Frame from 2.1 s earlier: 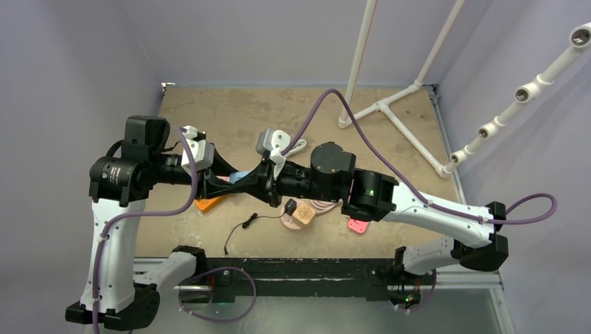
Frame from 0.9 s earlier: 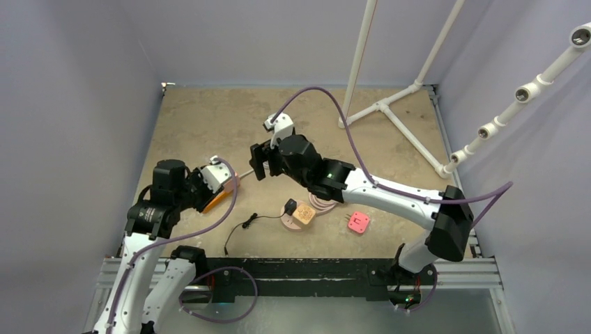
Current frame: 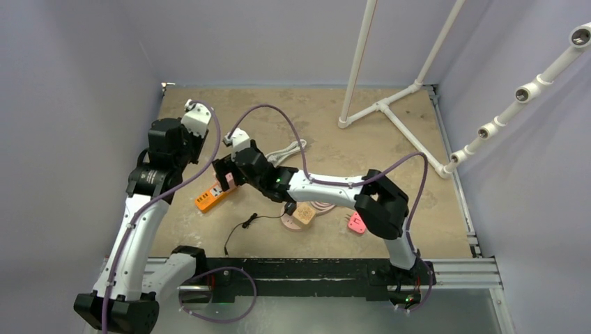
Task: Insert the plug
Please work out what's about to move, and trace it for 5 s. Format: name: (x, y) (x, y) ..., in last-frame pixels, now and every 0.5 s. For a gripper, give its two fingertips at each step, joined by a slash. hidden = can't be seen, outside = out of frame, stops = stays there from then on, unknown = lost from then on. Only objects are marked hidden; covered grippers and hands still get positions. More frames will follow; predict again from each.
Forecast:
blue plug adapter: hidden hidden hidden hidden (248, 186) (250, 184) (252, 183) (252, 184) (250, 185) (248, 172) (246, 156)
orange power strip: (216, 195) (218, 194) (237, 192) (247, 191) (252, 191) stops
pink cube adapter: (228, 180) hidden hidden hidden (264, 175) stops
bundled white cable: (285, 152) (287, 153) (303, 151) (310, 150) (315, 150) (317, 149) stops
robot's left gripper: (189, 140)/(196, 142) (190, 134)/(197, 136) (211, 145)/(217, 149) (235, 172)/(239, 176) (246, 185)/(248, 190) (249, 184)/(252, 189) (251, 184)/(254, 188) (252, 185)/(254, 189) (250, 187)/(252, 192) (249, 179)/(252, 184) (248, 152)/(250, 159)
robot's right gripper: (216, 176)/(239, 162) (218, 183)/(238, 170) (238, 180)/(253, 174) (255, 180)/(280, 173) (273, 158)/(299, 155) (272, 165)/(296, 161) (263, 167)/(284, 162) (256, 182)/(277, 176) (259, 182)/(280, 176) (257, 172)/(279, 166) (251, 160)/(268, 156)

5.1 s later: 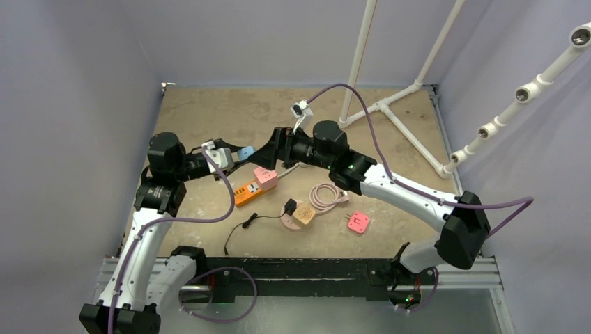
robot's left gripper: (248, 151)/(250, 158) (249, 152)/(251, 159) (248, 151)/(250, 159) (246, 151)/(250, 163) (250, 154)/(253, 161) (248, 156)/(251, 166) (246, 157)/(249, 166) (245, 158)/(249, 168) (245, 157)/(250, 168) (245, 157)/(248, 163) (247, 183)/(249, 188)
robot's right gripper: (249, 158)/(265, 154) (243, 157)/(255, 152) (247, 155)/(252, 154) (246, 156)/(251, 154) (243, 159)/(250, 158) (243, 160)/(250, 159) (243, 161)/(250, 160) (243, 161)/(250, 159) (245, 160)/(251, 158) (246, 158)/(260, 154) (284, 136)/(301, 136)

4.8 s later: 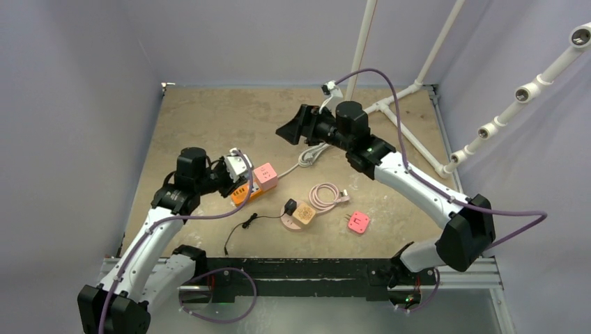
robot's left gripper: (243, 174)/(247, 179) (248, 189)/(250, 193) (251, 187)/(253, 191) (251, 187)/(254, 191) (251, 185)/(254, 190) (253, 185)/(255, 190) (251, 186)/(253, 191) (251, 186)/(253, 191) (253, 185)/(254, 190) (250, 184)/(255, 198) (249, 175)/(255, 188)
robot's right gripper: (277, 131)/(294, 130) (285, 140)/(302, 140) (285, 143)/(302, 142) (285, 143)/(301, 143) (286, 146)/(301, 145) (286, 149)/(301, 148) (286, 150)/(300, 149) (286, 150)/(300, 149) (286, 150)/(301, 149) (284, 156)/(299, 154) (284, 156)/(299, 154)

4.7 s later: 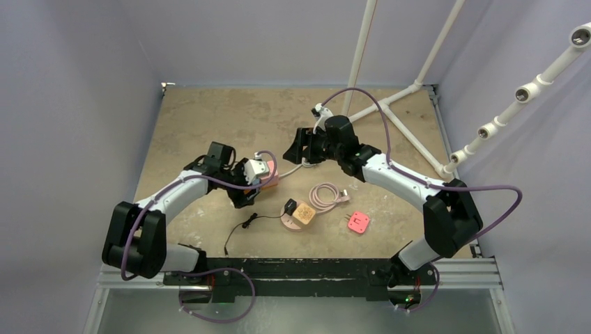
robot's left gripper: (248, 186)/(254, 203) (252, 174)/(255, 179) (253, 176)/(254, 178) (254, 176)/(254, 176) (255, 179)/(255, 179) (256, 180)/(256, 180) (256, 178)/(256, 179) (246, 159)/(254, 182) (239, 144)/(250, 170) (236, 130)/(250, 157) (228, 128)/(243, 153)
robot's right gripper: (284, 156)/(299, 154) (284, 155)/(299, 154) (285, 155)/(299, 153) (285, 154)/(298, 153) (283, 151)/(297, 149) (283, 152)/(297, 150) (284, 153)/(300, 152) (317, 176)/(341, 184) (332, 201)/(355, 216) (334, 208)/(358, 222) (337, 212)/(360, 227)

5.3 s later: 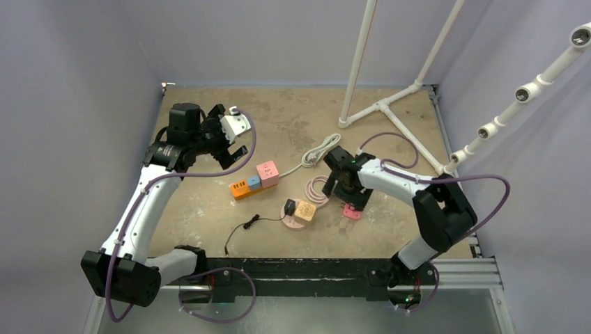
flat pink plug: (352, 210) (352, 206) (351, 207) (350, 204) (349, 203) (347, 203) (343, 202) (339, 201) stops
robot's left gripper: (229, 128)/(243, 153) (229, 128)/(243, 153) (227, 128)/(242, 154) (227, 129)/(242, 154) (227, 127)/(242, 153) (227, 128)/(242, 153) (227, 127)/(242, 153) (229, 129)/(244, 154) (245, 128)/(255, 158) stops
robot's right gripper: (330, 196)/(353, 209) (327, 164)/(349, 177) (341, 206)/(363, 220) (340, 192)/(360, 208) (339, 188)/(357, 203) (338, 192)/(355, 204) (332, 196)/(350, 205) (332, 196)/(345, 203) (331, 162)/(346, 170) (331, 195)/(350, 204) (328, 196)/(347, 204)

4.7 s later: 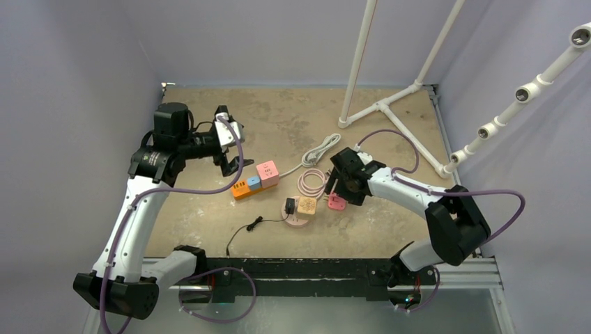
flat pink plug: (337, 200) (337, 200) (338, 200) (328, 197) (294, 187) (285, 185) (283, 188) (283, 190) (283, 191) hidden (272, 138)
robot's left gripper: (245, 129)/(254, 160) (243, 129)/(252, 160) (242, 131)/(251, 162) (247, 139)/(254, 171) (256, 142)/(259, 176) (254, 160)/(256, 192) (249, 154)/(254, 186) (247, 141)/(255, 173) (246, 132)/(255, 165) (245, 128)/(254, 161) (246, 132)/(254, 167)
robot's right gripper: (328, 193)/(347, 201) (329, 196)/(347, 203) (330, 195)/(345, 201) (333, 187)/(347, 193) (299, 142)/(308, 144) (289, 171)/(307, 172) (276, 193)/(299, 185) (277, 195)/(297, 181) (275, 193)/(291, 183) (285, 190)/(300, 183) (275, 152)/(291, 146)

